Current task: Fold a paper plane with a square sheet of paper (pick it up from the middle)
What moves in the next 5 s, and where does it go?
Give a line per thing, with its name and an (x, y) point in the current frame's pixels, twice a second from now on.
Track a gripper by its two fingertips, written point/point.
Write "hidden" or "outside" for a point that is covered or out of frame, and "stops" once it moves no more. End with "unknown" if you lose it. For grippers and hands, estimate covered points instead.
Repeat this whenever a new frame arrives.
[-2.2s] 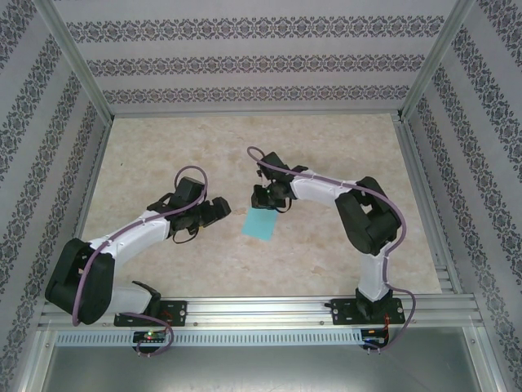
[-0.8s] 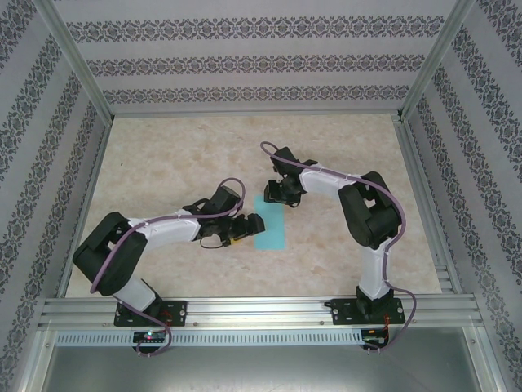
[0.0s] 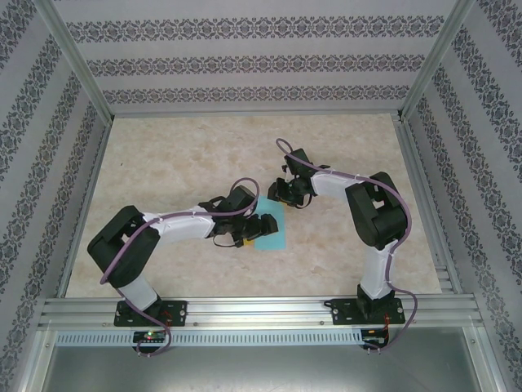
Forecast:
robot's left gripper: (254, 241)/(274, 232) (253, 241)/(274, 233) (258, 242)/(278, 236) (265, 236)/(279, 232) (271, 232)/(286, 227) (270, 230)/(281, 227) (272, 229)/(276, 228) stops
robot's right gripper: (270, 199)/(278, 202) (271, 199)/(278, 202) (271, 199)/(278, 202) (271, 199)/(278, 202) (269, 198)/(277, 202) (282, 199)/(291, 204) (278, 217)/(285, 220) (278, 220)/(283, 221) stops

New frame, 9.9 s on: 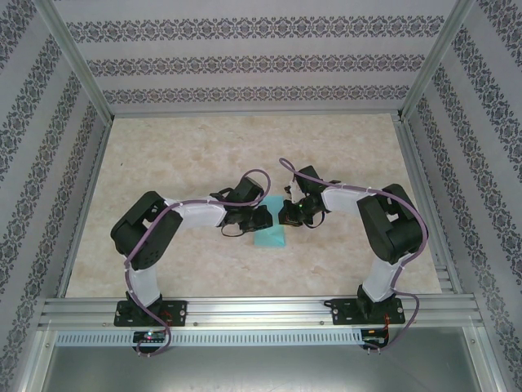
robot's left gripper: (267, 225)/(270, 225) (262, 225)/(265, 224) (248, 217)/(251, 216) (263, 222)/(265, 221) (263, 226)/(264, 226) stops
robot's right gripper: (280, 224)/(280, 224) (278, 224)/(279, 224) (278, 223)/(278, 223) (277, 223)/(278, 223) (276, 222)/(278, 222) (278, 230)/(280, 230) (272, 238)/(273, 238) (273, 242)/(274, 242) (276, 243)/(277, 243) (277, 245)/(278, 245) (276, 238)/(278, 238)

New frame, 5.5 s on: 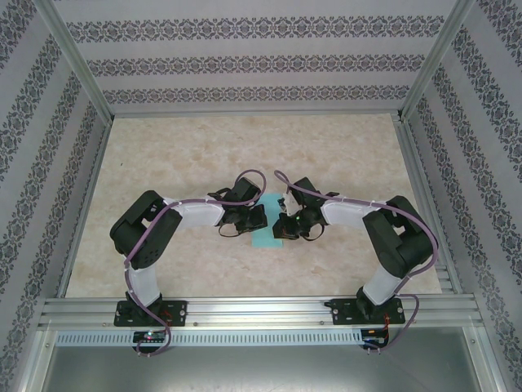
robot's right gripper: (273, 237)/(275, 237) (276, 242)/(278, 242) (282, 248)/(284, 249) (277, 240)/(279, 241) stops

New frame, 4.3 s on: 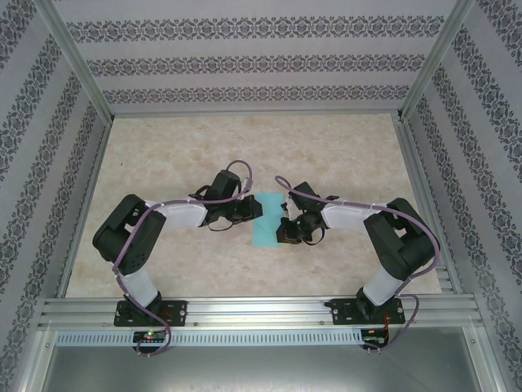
robot's left gripper: (262, 214)/(263, 214) (265, 227)/(265, 227) (263, 226)/(264, 225) (262, 225)/(262, 225) (262, 225)/(262, 225) (262, 225)/(262, 225) (262, 225)/(262, 225) (262, 224)/(263, 224) (259, 211)/(268, 207) (254, 225)/(262, 220) (254, 228)/(263, 223)
robot's right gripper: (278, 243)/(279, 243) (278, 242)/(279, 242) (279, 240)/(280, 241) (279, 239)/(280, 240) (266, 230)/(267, 230) (267, 232)/(267, 232) (278, 242)/(278, 242) (287, 241)/(289, 241) (277, 217)/(284, 219) (274, 216)/(280, 219) (276, 218)/(278, 219)

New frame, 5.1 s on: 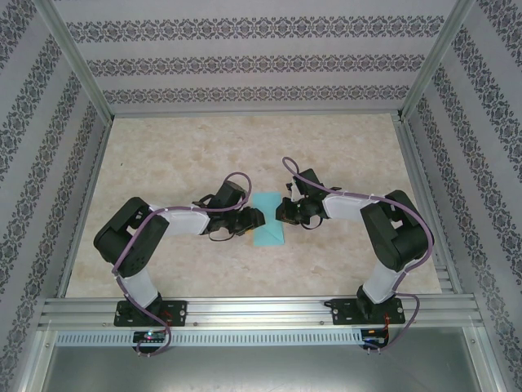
light blue folded paper: (268, 219) (268, 218) (268, 218) (266, 213) (242, 191) (235, 187) (247, 202) (255, 212) (257, 212) (257, 212) (259, 215)
robot's left gripper: (255, 227)/(263, 223) (256, 226)/(264, 222) (262, 222)/(269, 218) (266, 219)/(267, 219) (246, 184)/(246, 184) (240, 193)/(241, 193) (252, 211)/(254, 212) (255, 205)/(279, 213) (198, 206)/(226, 200) (182, 212)/(207, 200) (186, 210)/(211, 198)
robot's right gripper: (276, 218)/(278, 219) (280, 218)/(281, 219) (280, 218)/(280, 219) (283, 202)/(294, 207) (301, 189)/(324, 199) (314, 189)/(336, 201) (326, 192)/(347, 208) (324, 194)/(344, 210) (269, 196)/(281, 200) (228, 208)/(239, 210) (234, 222)/(246, 221)

